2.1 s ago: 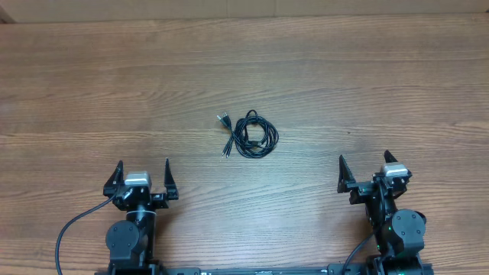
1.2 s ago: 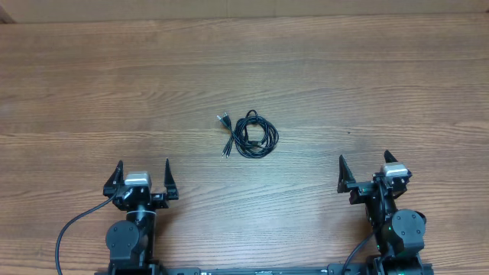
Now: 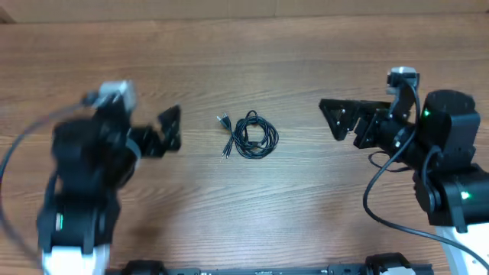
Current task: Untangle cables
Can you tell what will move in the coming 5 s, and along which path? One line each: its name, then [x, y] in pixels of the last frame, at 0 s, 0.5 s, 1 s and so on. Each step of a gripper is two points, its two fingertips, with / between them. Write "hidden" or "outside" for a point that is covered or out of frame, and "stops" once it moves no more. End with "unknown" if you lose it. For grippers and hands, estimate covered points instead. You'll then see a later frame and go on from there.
black cable with black USB plug: [251, 136] [251, 136] [251, 136] [251, 136] [251, 136] [252, 138] [254, 142] [288, 125] [285, 163] [267, 202] [267, 202]
black cable with silver USB plug: [251, 135] [251, 135] [251, 135] [251, 135] [251, 135] [252, 137] [253, 141] [287, 124] [285, 163] [267, 201] [267, 201]
thin black cable: [254, 137] [254, 137] [254, 137] [254, 137] [254, 137] [255, 139] [256, 143] [289, 126] [285, 161] [267, 196] [267, 196]
robot's left gripper: [135, 105]/[180, 105] [202, 101]/[240, 104] [183, 113]/[221, 112] [169, 112]/[208, 108] [169, 114]/[207, 111] [168, 115]/[206, 112] [168, 116]/[206, 113] [182, 105]/[219, 100] [269, 88]/[276, 108] [268, 81]/[278, 100] [185, 70]/[217, 66]
robot's right gripper: [320, 107]/[354, 106] [325, 123]/[360, 127] [305, 119]/[333, 123] [270, 147]/[296, 146] [284, 148]/[284, 148] [281, 147]/[288, 146] [284, 145]/[284, 145] [297, 103]/[297, 103] [327, 118]/[327, 118] [321, 125]/[334, 123] [260, 183]/[272, 171]

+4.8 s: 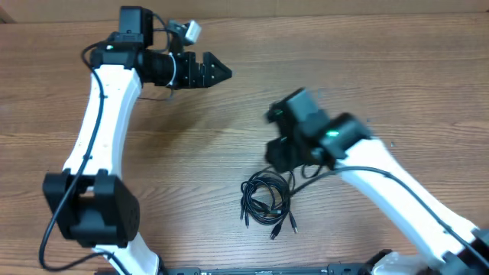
black cable with black USB plug: [267, 202] [267, 202] [267, 203] [254, 198] [231, 109] [257, 80] [274, 77] [300, 77] [304, 69] [281, 74] [278, 82]
black cable with silver USB plug: [267, 201] [267, 201] [267, 202] [253, 197] [227, 108] [251, 80] [270, 73] [295, 75] [299, 63] [269, 66] [247, 77]
thin black cable: [267, 196] [267, 196] [267, 200] [254, 196] [231, 114] [257, 90] [278, 89] [304, 89] [306, 81] [285, 85] [279, 90]
robot's left gripper: [206, 76]/[230, 73] [176, 71]/[210, 67] [163, 80]/[200, 75] [145, 87]/[184, 77] [120, 93]/[159, 80] [129, 92]/[167, 81] [220, 73]/[232, 95] [272, 79]/[275, 116] [280, 83]/[280, 83] [212, 51]/[212, 51] [86, 66]/[86, 66]
robot's right gripper: [273, 164]/[285, 157] [254, 185]/[264, 173] [254, 190]/[262, 179] [252, 195]/[252, 195] [248, 86]/[248, 86] [281, 48]/[282, 48] [297, 51]/[297, 51] [316, 40]/[316, 40] [330, 48]/[330, 48] [312, 62]/[312, 62] [397, 43]/[397, 43]

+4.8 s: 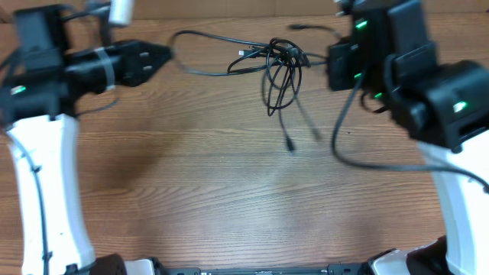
black cable with black USB plug: [284, 75] [267, 95] [257, 115] [240, 150] [205, 191] [196, 202] [196, 202] [196, 199] [236, 161] [266, 143] [274, 148]
black cable with silver USB plug: [251, 66] [240, 98] [239, 128] [225, 155] [187, 186] [177, 194] [177, 194] [175, 194] [216, 140] [251, 113] [247, 107]
thin black cable: [286, 82] [267, 105] [257, 126] [238, 156] [199, 188] [188, 197] [188, 197] [188, 196] [231, 153] [265, 133] [271, 136]
robot's left gripper: [169, 52]/[169, 52] [78, 72]/[79, 72] [166, 60]/[195, 84] [239, 75]/[253, 107] [245, 68]/[261, 95] [106, 51]/[159, 43] [76, 70]/[130, 54] [77, 75]/[130, 59] [87, 73]/[138, 63] [206, 68]/[227, 89] [233, 74]/[233, 74]
robot's right gripper: [343, 55]/[343, 55] [388, 48]/[388, 48] [296, 83]/[296, 83] [291, 77]/[291, 76] [304, 86]/[308, 84] [224, 127]/[245, 114] [185, 198]/[194, 174] [198, 195]/[198, 195] [217, 141]/[217, 141] [284, 122]/[284, 122] [290, 124]/[291, 124]

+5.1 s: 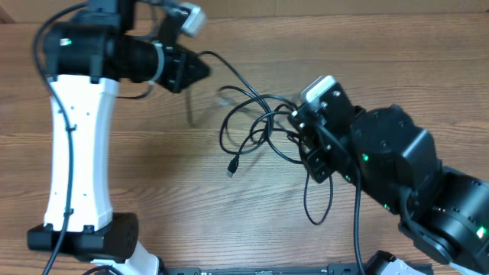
black cable with black USB plug: [275, 148] [351, 84] [413, 76] [322, 126] [232, 176] [231, 180] [231, 183] [239, 107] [262, 57] [282, 101] [272, 176]
black cable with silver USB plug: [246, 105] [222, 88] [233, 86] [214, 115] [195, 145] [194, 143] [193, 141] [200, 125] [206, 116] stops
thin black cable: [272, 136] [335, 101] [384, 82] [312, 125] [240, 167] [248, 163] [255, 160] [261, 145] [267, 134] [272, 130] [274, 131]
robot's left gripper: [212, 70]/[212, 70] [64, 88]/[64, 88] [39, 96]/[39, 96] [33, 88]/[33, 88] [120, 56]/[164, 55] [106, 58]/[154, 53] [107, 67]/[155, 61] [108, 70]/[155, 64] [109, 74]/[156, 68] [217, 62]/[245, 84] [291, 81]/[304, 113]
robot's right gripper: [295, 119]/[295, 119] [381, 64]/[381, 64] [445, 59]/[445, 59] [298, 84]/[298, 84] [230, 149]/[263, 127] [226, 181]/[250, 155] [232, 173]/[232, 173] [228, 72]/[228, 72] outside outside [349, 16]/[364, 8]

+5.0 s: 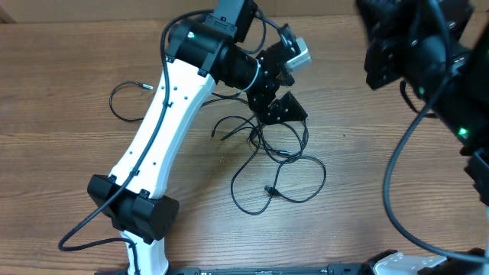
black cable with black USB plug: [272, 176] [272, 176] [272, 176] [272, 176] [272, 177] [273, 182] [266, 186] [254, 191] stops
robot's left gripper: [291, 81]/[304, 113] [149, 18]/[192, 25] [108, 32]/[156, 23] [107, 40]/[155, 31] [104, 41]/[154, 34] [107, 45]/[156, 38] [107, 45]/[156, 39] [108, 51]/[156, 45] [199, 84]/[225, 114] [217, 104]/[232, 130] [245, 152]/[257, 175]
robot's right gripper: [349, 16]/[364, 8] [272, 88]/[294, 76] [229, 204]/[233, 183] [253, 204]/[256, 186] [256, 228]/[261, 211] [261, 226]/[262, 222] [237, 207]/[237, 207] [225, 125]/[225, 125] [241, 100]/[277, 73] [350, 37]/[395, 31] [350, 37]/[394, 31]

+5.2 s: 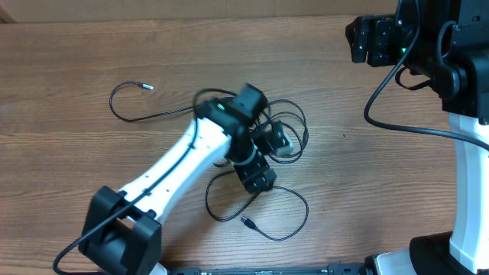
black cable with black USB plug: [254, 191] [254, 191] [254, 191] [255, 166] [258, 64] [224, 43] [213, 40] [205, 40] [196, 41] [188, 42] [186, 35]
black cable with silver USB plug: [208, 118] [208, 118] [208, 118] [208, 117] [207, 115] [202, 113] [197, 114] [194, 116] [189, 121] [185, 126] [182, 128]
thin black cable: [274, 131] [274, 131] [274, 131] [273, 131] [271, 129] [264, 128] [258, 130] [254, 133] [252, 139] [250, 144] [249, 147]
robot's left gripper: [256, 163]/[269, 188] [236, 190]/[253, 212] [234, 195]/[250, 211] [239, 200]/[239, 200] [245, 31]/[245, 31] outside outside outside outside outside outside
robot's right gripper: [350, 38]/[394, 31] [350, 40]/[394, 34] [350, 40]/[394, 34] [372, 37]/[372, 37] [360, 47]/[370, 45] [299, 91]/[322, 74] [221, 126]/[222, 110] [259, 84]/[260, 82] [224, 96]/[228, 82] [215, 88]/[215, 88] [262, 59]/[263, 59]

